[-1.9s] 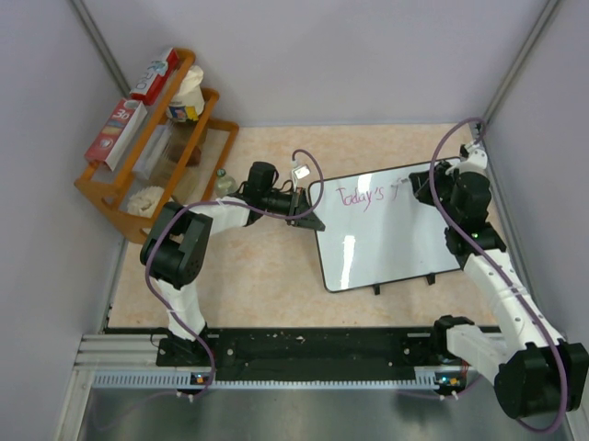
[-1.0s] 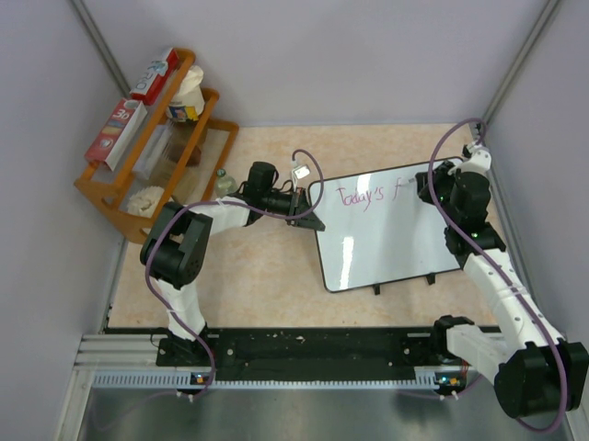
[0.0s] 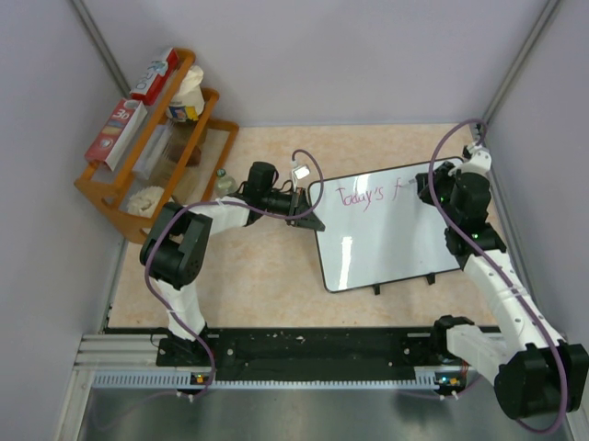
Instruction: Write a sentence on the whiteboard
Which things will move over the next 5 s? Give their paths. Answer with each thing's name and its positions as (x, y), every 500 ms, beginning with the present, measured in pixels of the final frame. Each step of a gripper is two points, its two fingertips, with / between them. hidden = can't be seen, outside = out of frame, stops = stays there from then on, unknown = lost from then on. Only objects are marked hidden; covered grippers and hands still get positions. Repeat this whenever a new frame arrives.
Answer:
robot's right gripper: (420, 175)/(422, 176) (421, 183)/(423, 183) (424, 176)/(426, 177) (423, 176)/(426, 177) (423, 182)/(425, 183) (427, 170)/(430, 170) (427, 167)/(429, 168) (426, 171)/(428, 172) (426, 181)/(428, 182) (427, 178)/(429, 179) (432, 166)/(434, 167)

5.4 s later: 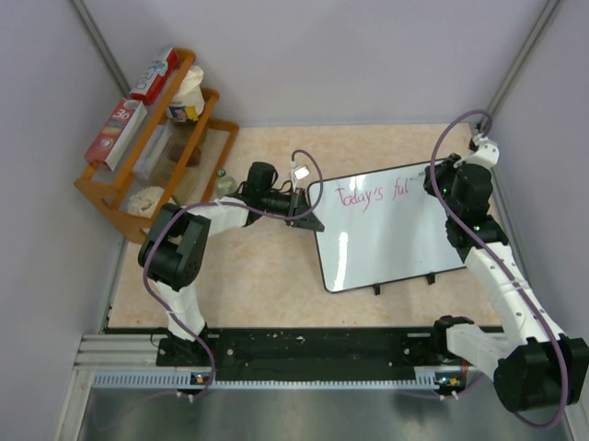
magenta marker pen: (431, 168) (431, 178) (431, 182) (435, 179) (439, 176) stops
robot's right gripper: (430, 168)/(432, 169) (429, 178)/(432, 179) (430, 183)/(432, 184) (434, 177)/(436, 178) (436, 173)/(438, 174) (442, 172)/(444, 173) (440, 172)/(442, 173) (438, 177)/(440, 178) (441, 178)/(443, 179) (442, 176)/(444, 177) (438, 173)/(440, 174)

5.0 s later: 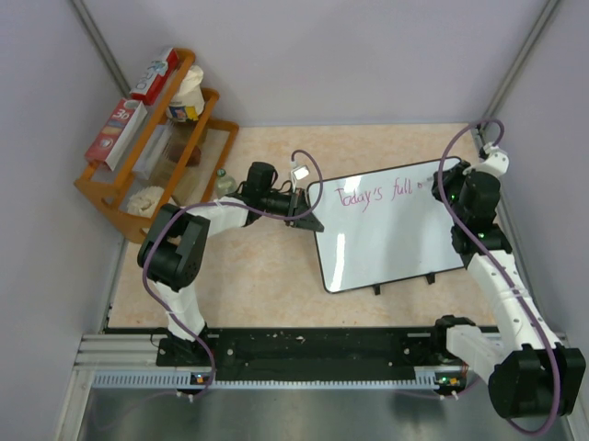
magenta marker pen: (440, 173) (445, 169) (446, 166) (445, 165) (444, 172) (442, 181) (440, 186) (442, 177) (444, 172) stops
robot's right gripper: (438, 173)/(441, 174) (445, 169)/(447, 170) (447, 164)/(449, 165) (445, 164)/(447, 166) (443, 171)/(445, 172) (441, 183)/(443, 184) (438, 189)/(440, 190) (443, 171)/(445, 172) stops

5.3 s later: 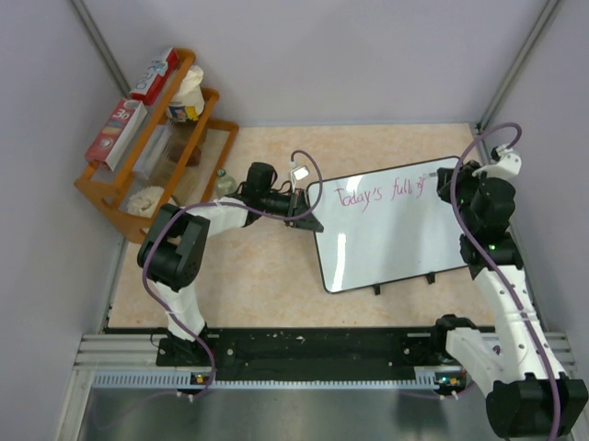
magenta marker pen: (445, 172) (427, 186) (404, 197) (375, 207) (358, 215) (360, 216) (361, 217) (362, 220) (362, 226) stops
robot's right gripper: (442, 169)/(445, 170) (421, 183)/(423, 183) (401, 195)/(403, 195) (369, 204)/(371, 204) (352, 213)/(354, 212) (356, 212)/(359, 211) (357, 213)/(359, 212) (357, 219)/(360, 219) (358, 225)/(360, 225) stops

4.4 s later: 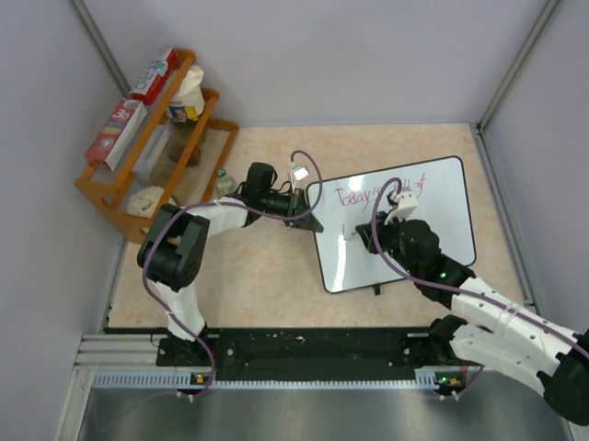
magenta marker pen: (363, 227) (364, 227) (367, 218) (366, 219) (367, 223) (368, 226) (369, 226) (366, 214) (366, 214) (370, 213) (372, 219)
robot's right gripper: (359, 226)/(361, 226) (360, 226)/(362, 225) (363, 217)/(365, 216) (362, 218)/(365, 217) (363, 222)/(366, 221) (363, 225)/(365, 225) (366, 224)/(368, 224) (361, 212)/(363, 212) (362, 213)/(364, 213) (364, 212)/(367, 212) (369, 219)/(371, 219)

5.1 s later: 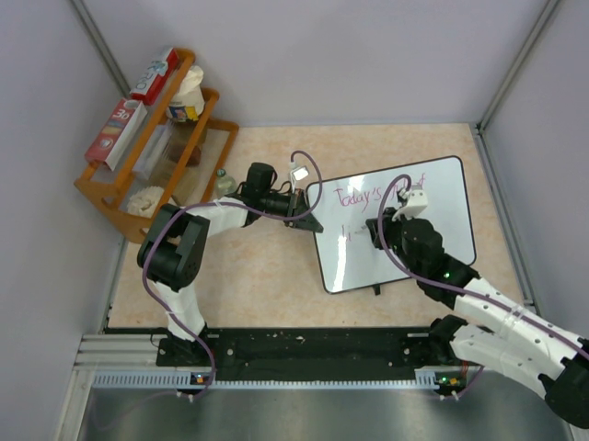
magenta marker pen: (373, 221) (371, 221) (370, 225) (371, 224) (372, 224) (371, 227) (371, 230) (371, 228) (370, 225) (374, 214) (377, 206)
robot's right gripper: (369, 220)/(371, 220) (367, 220)/(369, 220) (366, 224)/(368, 224) (369, 224)/(371, 223) (369, 219)/(371, 219) (370, 222)/(372, 221) (369, 228)/(371, 227) (364, 232)/(366, 232) (363, 227)/(365, 227) (372, 208)/(374, 208) (373, 199)/(375, 199)

